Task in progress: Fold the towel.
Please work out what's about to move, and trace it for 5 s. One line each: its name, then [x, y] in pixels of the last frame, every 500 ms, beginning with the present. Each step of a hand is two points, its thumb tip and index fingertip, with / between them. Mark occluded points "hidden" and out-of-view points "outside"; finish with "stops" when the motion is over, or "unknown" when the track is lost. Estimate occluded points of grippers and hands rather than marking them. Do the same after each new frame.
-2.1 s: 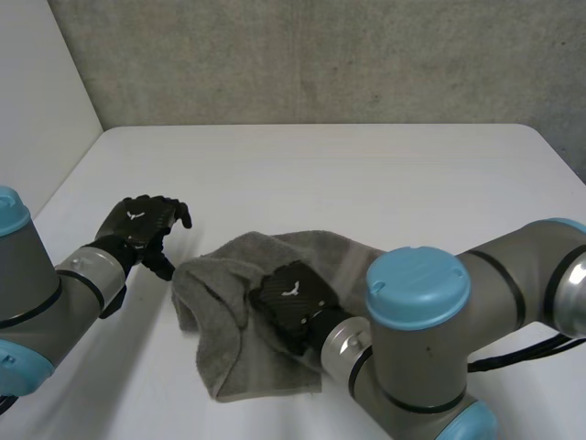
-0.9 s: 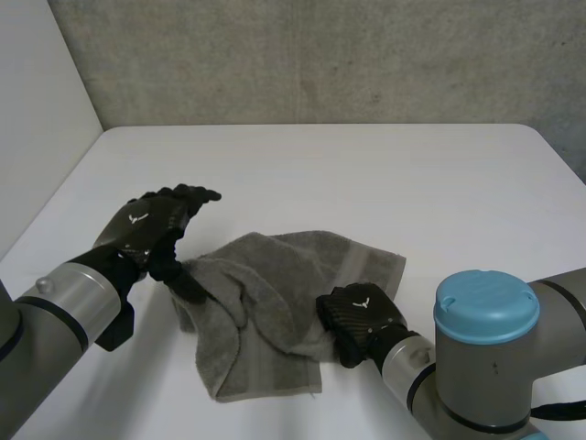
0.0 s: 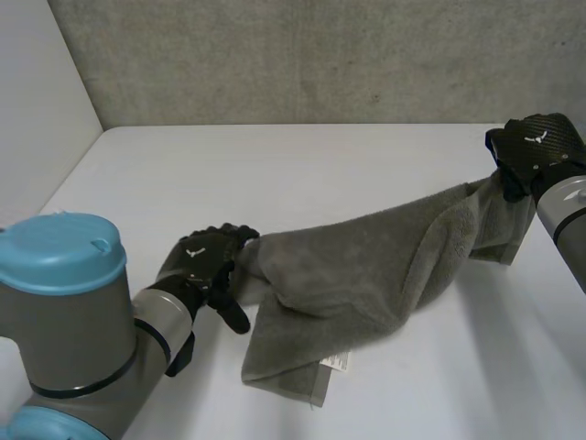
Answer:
gray towel: [371, 273] [364, 280] [367, 275] [371, 266] [340, 249] [316, 223] [319, 269] [324, 273] [347, 256] [347, 255] [341, 261]
left hand: [244, 329]/[257, 235] [261, 385]/[281, 302] [248, 347]/[268, 301] [203, 275]/[223, 232] [161, 219]/[179, 179] [170, 208]/[184, 166] [188, 294]/[208, 251] [201, 313]/[227, 263] [205, 302]/[224, 257] [178, 285]/[199, 243] [145, 268]/[169, 228]
right hand: [510, 195]/[494, 158] [500, 217]/[481, 179] [501, 217]/[480, 180] [515, 214]/[483, 179] [495, 195]/[457, 160] [467, 172]/[438, 142] [465, 247]/[433, 221] [477, 245]/[449, 219] [516, 217]/[493, 190] [534, 217]/[507, 189] [544, 225]/[512, 196]

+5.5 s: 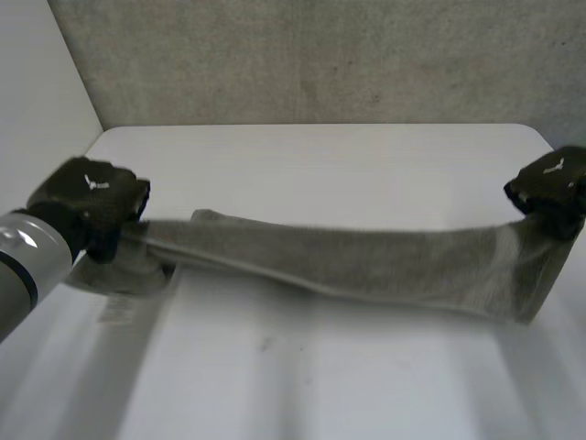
gray towel: [334, 266] [327, 257] [320, 247] [318, 241] [317, 236] [316, 232] [314, 226] [313, 223] [313, 223] [312, 222] [314, 216]
left hand: [112, 252]/[139, 213] [130, 254]/[153, 214] [149, 255]/[167, 215] [149, 261]/[166, 220] [156, 256]/[173, 214] [163, 252]/[180, 208] [165, 251]/[181, 206] [165, 251]/[181, 206] [165, 252]/[182, 207] [165, 253]/[183, 208] [157, 250]/[176, 204]
right hand: [555, 234]/[516, 203] [509, 232]/[478, 207] [463, 231]/[440, 210] [460, 239]/[435, 218] [460, 269]/[430, 236] [460, 299]/[424, 254] [461, 302]/[427, 250] [459, 287]/[427, 240] [455, 275]/[425, 235] [454, 267]/[426, 234] [486, 233]/[459, 206]

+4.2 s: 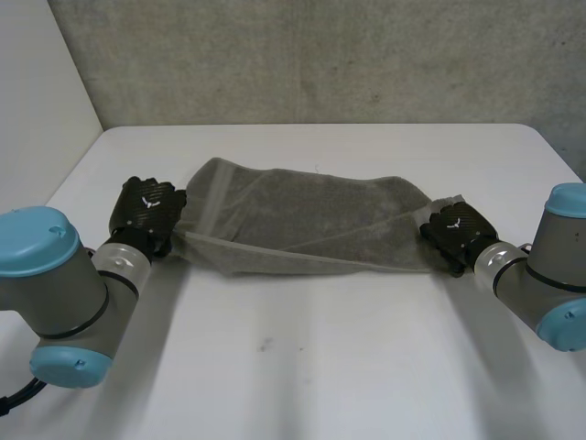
gray towel: [313, 223] [311, 221] [316, 213] [316, 238] [316, 263] [294, 108] [298, 180] [324, 251] [328, 258] [326, 254] [325, 251]
left hand: [165, 252]/[182, 207] [166, 253]/[183, 208] [151, 247]/[171, 202] [156, 229]/[174, 188] [160, 211]/[176, 175] outside [170, 246]/[187, 211] [133, 313]/[169, 261] [144, 291]/[180, 236] [170, 242]/[200, 189] [183, 222]/[206, 162]
right hand: [454, 272]/[425, 234] [454, 264]/[427, 234] [507, 212]/[480, 188] [504, 221]/[473, 202] [500, 229]/[466, 215] outside [458, 234]/[428, 206] [546, 262]/[497, 226] [533, 250]/[487, 208] [489, 226]/[452, 179] [469, 228]/[438, 179]

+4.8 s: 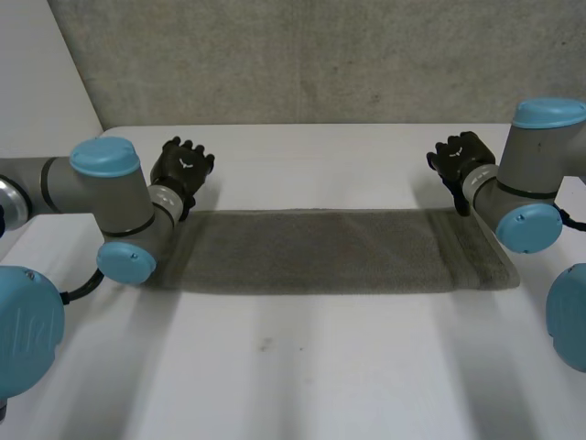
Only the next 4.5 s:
gray towel: [325, 251] [325, 251] [325, 251] [356, 254] [371, 260] [336, 261] [336, 261] [322, 262] [305, 262] [288, 263]
left hand: [186, 213]/[211, 160] [178, 236]/[197, 165] [169, 258]/[183, 169] [170, 261]/[184, 172] [170, 264]/[184, 174] [170, 267]/[184, 177] [173, 270]/[187, 181] [172, 262]/[185, 170] [170, 250]/[181, 156] [168, 239]/[178, 142]
right hand: [462, 212]/[431, 162] [479, 252]/[448, 203] [495, 291]/[464, 244] [530, 231]/[506, 196] [429, 226]/[407, 202] [305, 296]/[282, 280] [426, 292]/[398, 256] [390, 299]/[362, 266] [315, 307]/[287, 284] [240, 316]/[212, 302]

